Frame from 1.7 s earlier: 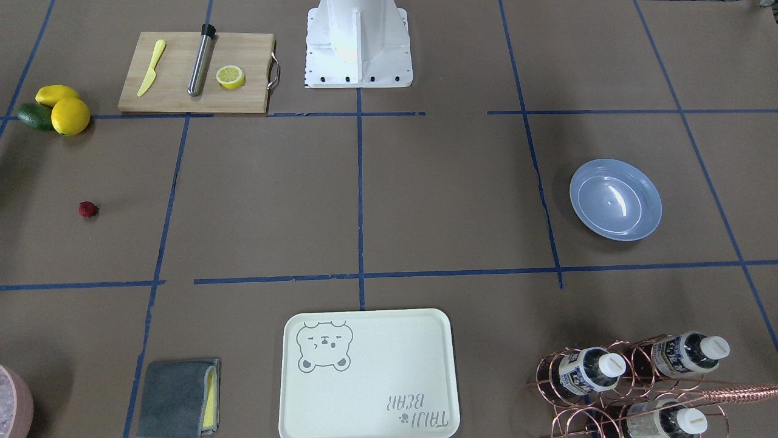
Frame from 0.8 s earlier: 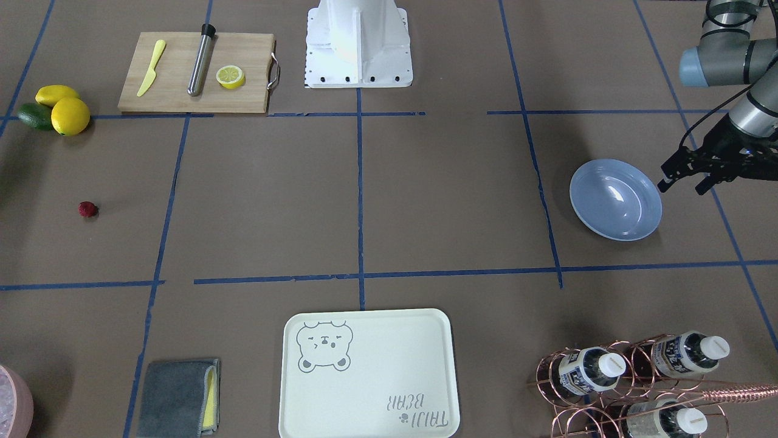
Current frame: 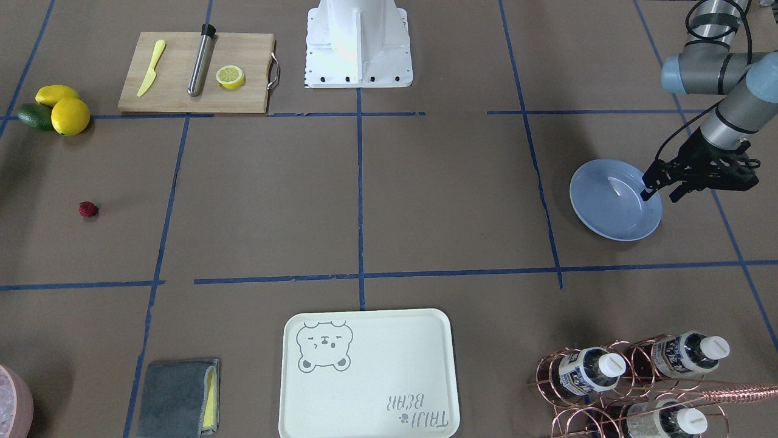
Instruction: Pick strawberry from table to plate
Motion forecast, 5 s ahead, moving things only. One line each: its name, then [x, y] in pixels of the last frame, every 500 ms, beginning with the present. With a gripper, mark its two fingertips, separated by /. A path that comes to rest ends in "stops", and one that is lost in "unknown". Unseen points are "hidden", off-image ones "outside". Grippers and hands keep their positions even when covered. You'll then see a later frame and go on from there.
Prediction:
light blue plate: [616, 200] [616, 200] [619, 199] [622, 197] [548, 198] [463, 200] [395, 198] [363, 190] stops
robot's left gripper: [673, 200]/[643, 198] [663, 202]/[643, 201] [654, 202]/[648, 202] [659, 195]/[657, 195] [666, 202]/[665, 202] [544, 201]/[542, 201] [428, 184]/[426, 184] [404, 176]/[402, 177] [418, 180]/[401, 184] [455, 187]/[421, 197] [472, 187]/[436, 196]
robot's right gripper: outside outside outside outside outside outside outside outside outside [14, 214]/outside [78, 205]/[34, 205]

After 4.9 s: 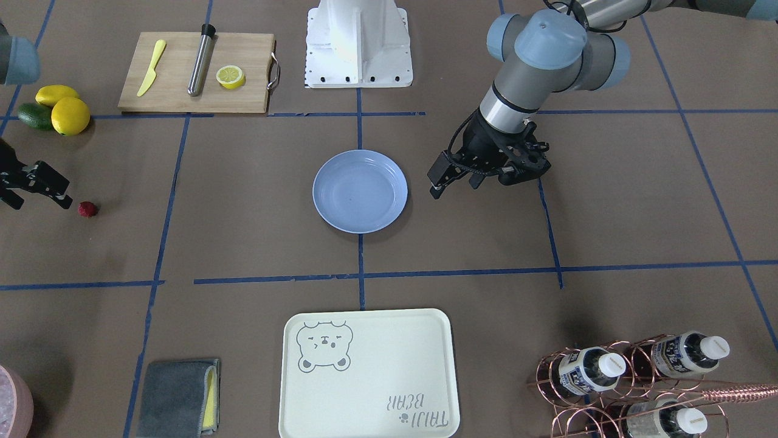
small red strawberry: [88, 209] [88, 209] [88, 209] [88, 209] [88, 209] [91, 207] [172, 199] [253, 191] [331, 193] [348, 195] [353, 197]
robot's left gripper: [470, 187]/[434, 195] [473, 188]/[437, 196] [474, 189]/[438, 198] [474, 190]/[438, 199] [475, 191]/[438, 199] [478, 191]/[441, 199] [518, 206]/[478, 211] [588, 213]/[544, 214] [654, 217]/[605, 215] [660, 218]/[611, 215] [661, 218]/[612, 216]
robot's right gripper: [68, 207]/[23, 207] [92, 205]/[48, 205] [108, 209]/[66, 209] [108, 211]/[74, 212] [104, 213]/[78, 213] [104, 211]/[89, 211] [155, 207]/[140, 209] [266, 194]/[251, 196] [343, 197]/[329, 198] [366, 203]/[352, 204] [368, 202]/[353, 202]

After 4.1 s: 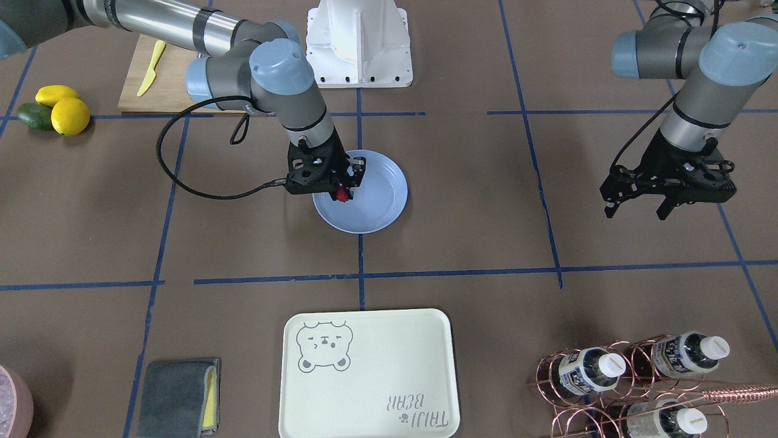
small red strawberry: [343, 193] [348, 196] [354, 198] stops
robot's left gripper: [657, 218]/[608, 215] [660, 218]/[612, 215] [661, 218]/[612, 216] [663, 218]/[614, 215] [716, 212]/[665, 208] outside/[755, 191] outside outside outside outside outside
robot's right gripper: [351, 199]/[337, 200] [366, 203]/[352, 204] [369, 201]/[353, 201] [373, 203]/[331, 204] [262, 246]/[213, 248] [48, 245]/outside outside outside outside outside outside

